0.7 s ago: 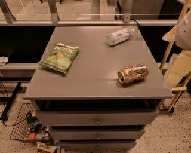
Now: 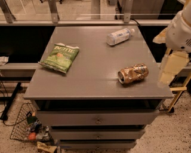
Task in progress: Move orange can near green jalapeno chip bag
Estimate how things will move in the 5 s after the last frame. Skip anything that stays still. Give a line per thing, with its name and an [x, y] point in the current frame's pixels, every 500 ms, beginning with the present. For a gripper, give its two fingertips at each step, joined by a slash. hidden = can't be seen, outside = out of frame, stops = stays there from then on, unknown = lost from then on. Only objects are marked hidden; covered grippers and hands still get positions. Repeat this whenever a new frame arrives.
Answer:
orange can: [133, 74] [133, 74] [133, 74] [133, 74] [133, 76] [130, 68] [127, 60] [123, 55] [111, 55] [96, 56] [86, 58]
robot gripper: [161, 87]/[153, 41] [153, 87]/[142, 48] [149, 89]/[136, 55] [145, 89]/[134, 61] [140, 84]/[135, 68] [137, 76]/[132, 60] [133, 68]/[129, 53] [129, 63]/[125, 48] [117, 62]/[112, 48] [103, 61]/[97, 48] [94, 62]/[86, 50]

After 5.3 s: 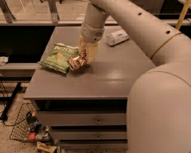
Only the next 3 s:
orange can: [81, 60] [78, 61] [77, 61] [75, 60] stops
green jalapeno chip bag: [60, 58] [60, 58] [59, 57] [58, 56] stops
robot gripper: [89, 63]/[80, 52] [86, 64]/[77, 53] [85, 64]/[76, 53] [84, 64]/[75, 53] [88, 63]/[78, 47] [96, 63]/[83, 40] [103, 63]/[87, 32]

